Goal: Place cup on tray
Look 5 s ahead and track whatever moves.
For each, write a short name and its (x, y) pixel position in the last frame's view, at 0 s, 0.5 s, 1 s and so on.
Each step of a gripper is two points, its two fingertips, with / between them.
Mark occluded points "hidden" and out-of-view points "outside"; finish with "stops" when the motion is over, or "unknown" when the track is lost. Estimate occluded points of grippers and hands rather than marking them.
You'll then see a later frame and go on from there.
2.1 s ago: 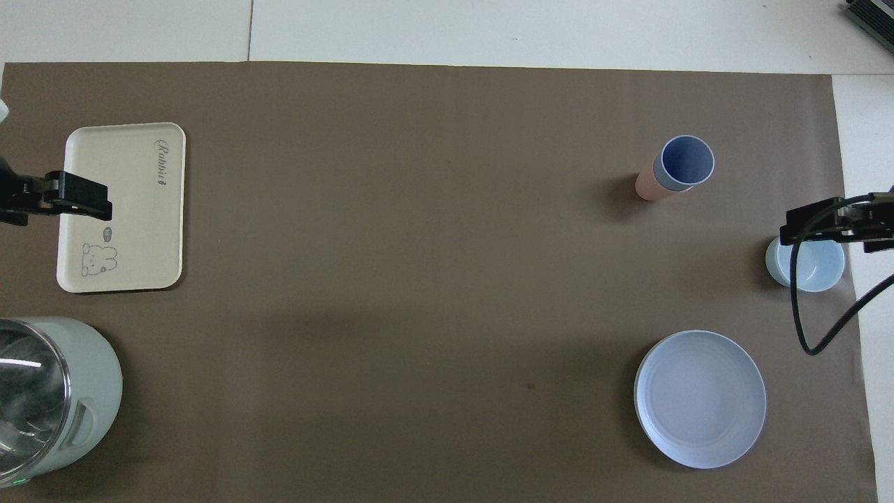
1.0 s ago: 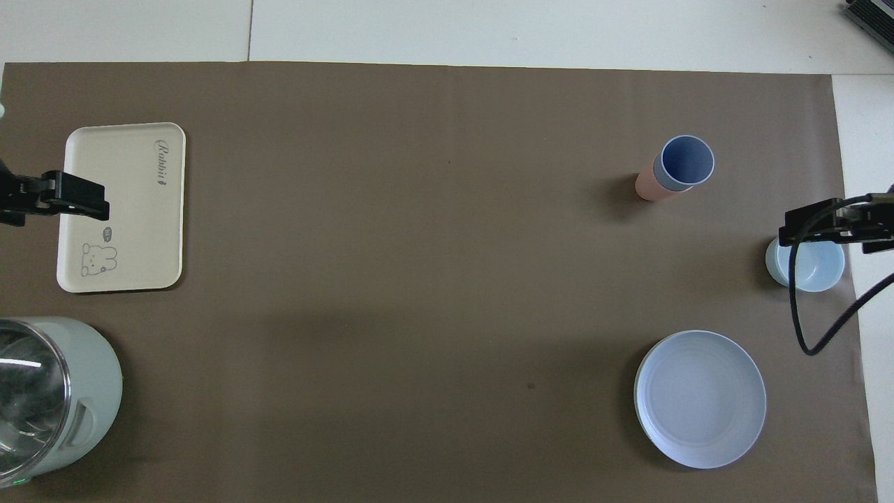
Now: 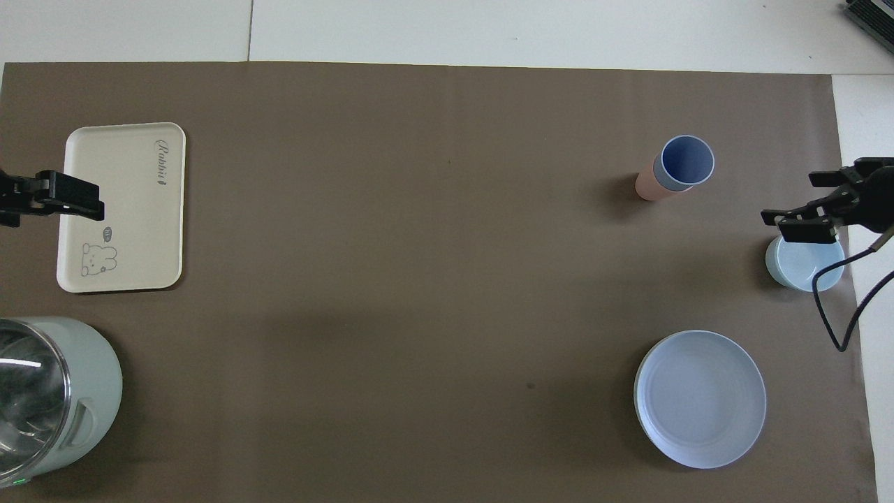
robot's right gripper: (813, 179)/(767, 214) (771, 174)/(742, 211) (730, 177)/(707, 213) (714, 161)/(691, 197) (699, 157)/(676, 193) (692, 155)/(668, 191) (684, 155)/(659, 191) (672, 153)/(648, 189) (667, 151)/(642, 186) (663, 152)/(641, 183) (668, 145)/(645, 179)

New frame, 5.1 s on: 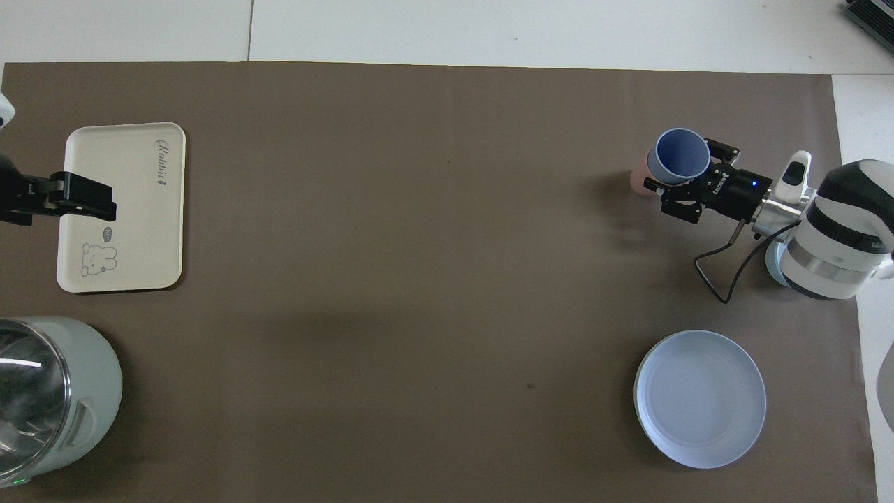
blue cup: (672, 159) (666, 146) (565, 170) (476, 192) (474, 194) (470, 191) (407, 168) (345, 146) (226, 141) (103, 160) (88, 184)
pink cup: (659, 169) (668, 160) (578, 181) (500, 200) (499, 201) (499, 201) (498, 201) (498, 200) (518, 178) (585, 134) (649, 114)
robot's left gripper: (108, 212)/(28, 217) (160, 199)/(95, 209) (271, 141)/(227, 170) (404, 136)/(362, 168) (449, 183)/(411, 203) (440, 194)/(432, 198) (437, 191)/(434, 193) (352, 151)/(349, 153) (165, 126)/(162, 127) (60, 154)/(56, 154) (48, 178)/(45, 178)
robot's right gripper: (671, 143)/(649, 179) (656, 134)/(628, 178) (547, 155)/(519, 206) (493, 172)/(469, 224) (490, 174)/(466, 226) (490, 173)/(467, 225) (489, 174)/(466, 226) (491, 170)/(467, 222) (508, 155)/(483, 206) (588, 99)/(557, 144) (653, 90)/(626, 130)

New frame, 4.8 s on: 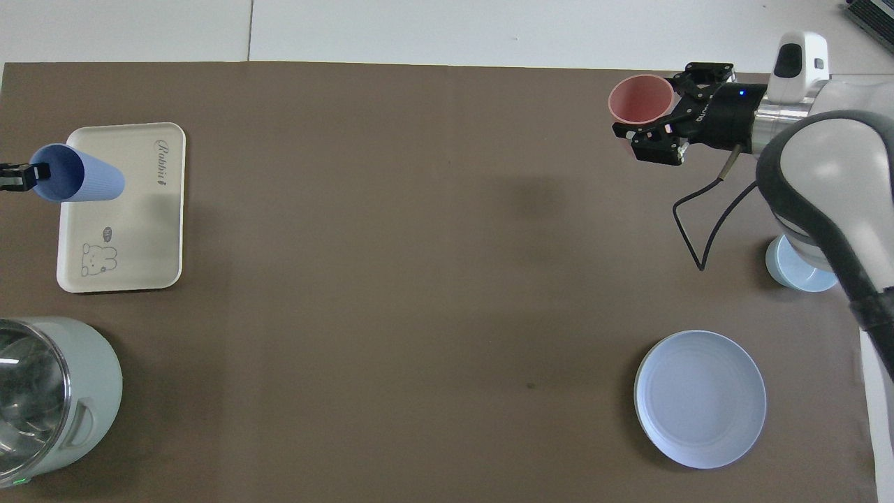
blue cup: (80, 175) (97, 193) (102, 199) stops
pink cup: (644, 110) (653, 120) (657, 136) (663, 159) (662, 171) stops
robot's left gripper: (41, 168)/(38, 168) (69, 190)/(66, 190) (70, 194)/(58, 193) (75, 179)/(27, 177) (90, 159)/(32, 160) (132, 187)/(62, 187) (101, 220)/(22, 223) (103, 221)/(24, 225) (103, 195)/(25, 200) stops
robot's right gripper: (645, 86)/(614, 127) (653, 94)/(627, 133) (671, 119)/(651, 158) (668, 136)/(648, 172) (666, 150)/(646, 183) (670, 148)/(647, 187) (682, 133)/(658, 176) (725, 129)/(701, 174) (731, 142)/(691, 181) (775, 174)/(715, 194) (830, 226)/(761, 225)

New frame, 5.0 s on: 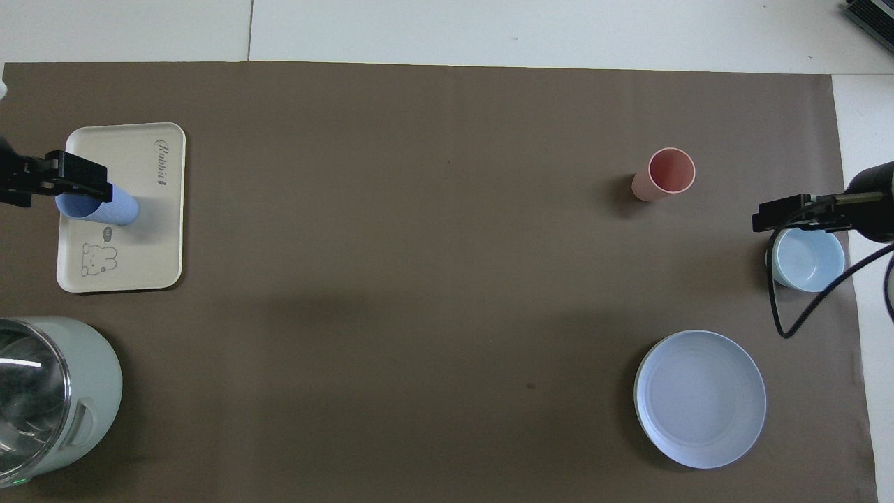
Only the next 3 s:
robot's left gripper: (103, 193)/(26, 198) (105, 193)/(28, 199) (99, 188)/(22, 194) (79, 186)/outside stops
robot's right gripper: (829, 225)/(760, 224) outside/(817, 243) (890, 245)/(810, 244) (891, 248)/(811, 246) (892, 249)/(812, 247) (884, 254)/(805, 247) (884, 257)/(805, 250)

